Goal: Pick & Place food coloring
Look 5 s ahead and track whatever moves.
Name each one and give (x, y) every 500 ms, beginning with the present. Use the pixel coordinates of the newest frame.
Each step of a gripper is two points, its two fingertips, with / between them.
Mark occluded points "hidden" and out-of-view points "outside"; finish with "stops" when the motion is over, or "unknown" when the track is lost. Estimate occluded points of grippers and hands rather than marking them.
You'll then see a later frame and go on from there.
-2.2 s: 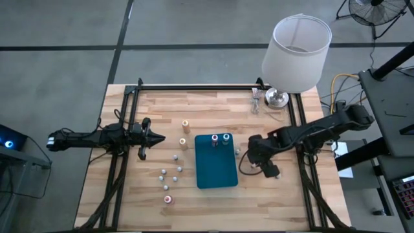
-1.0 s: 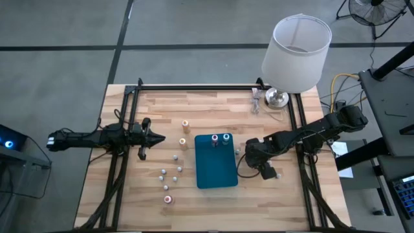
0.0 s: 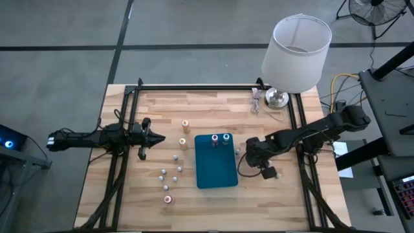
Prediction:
robot's right gripper: (252, 165)/(251, 164) (246, 163)/(246, 162) (236, 163)/(235, 162) (227, 166)/(226, 164) (226, 165)/(226, 163) (227, 166)/(226, 165) (228, 169)/(227, 167) (225, 171)/(224, 169) stops

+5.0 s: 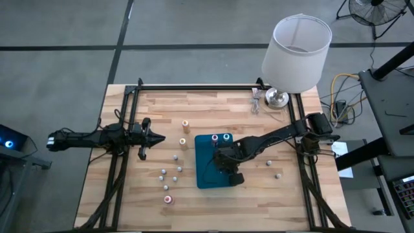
robot's right gripper: (224, 170)/(223, 168) (224, 169)/(224, 167) (223, 167)/(223, 165) (223, 168)/(222, 164) (225, 166)/(224, 162) (232, 158)/(231, 152) (239, 153)/(238, 147) (238, 151)/(236, 144) (238, 154)/(236, 147) stops

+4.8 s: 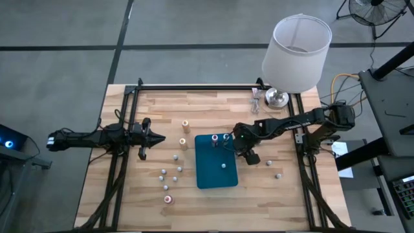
robot's right gripper: (238, 156)/(235, 149) (237, 155)/(235, 150) (237, 153)/(236, 152) (241, 147)/(241, 145) (231, 150)/(230, 148) (219, 158)/(219, 157) (216, 164)/(215, 163) (215, 161)/(215, 160) (214, 165)/(213, 163) stops

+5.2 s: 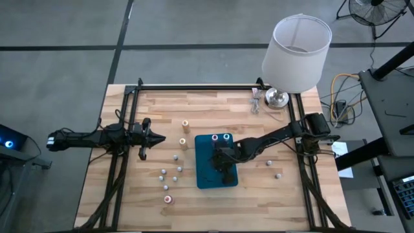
robot's right gripper: (215, 168)/(215, 166) (215, 167)/(215, 166) (215, 169)/(215, 165) (218, 164)/(216, 158) (234, 145)/(234, 139) (247, 140)/(249, 133) (254, 140)/(256, 133) (262, 137)/(266, 131) (262, 136)/(267, 131) (260, 137)/(264, 132) (258, 142)/(263, 137)

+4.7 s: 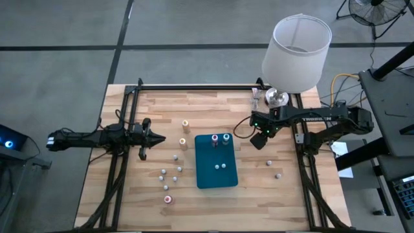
robot's right gripper: (259, 140)/(264, 135) (257, 143)/(261, 138) (258, 144)/(262, 139) (258, 145)/(262, 140) (257, 146)/(261, 141) (258, 145)/(260, 142) (259, 143)/(260, 142) (252, 146)/(252, 144) (237, 152)/(237, 149) (225, 156)/(224, 154) (215, 161)/(215, 159)

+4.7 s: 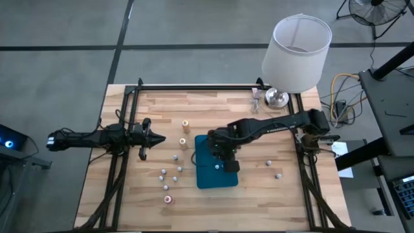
robot's right gripper: (221, 158)/(220, 156) (213, 163)/(213, 161) (213, 165)/(212, 163) (211, 166)/(210, 164) (212, 167)/(211, 165) (210, 166)/(210, 164) (210, 163)/(210, 161) (207, 163)/(207, 161) (207, 164)/(207, 162) (209, 167)/(208, 165) (210, 169)/(209, 167)

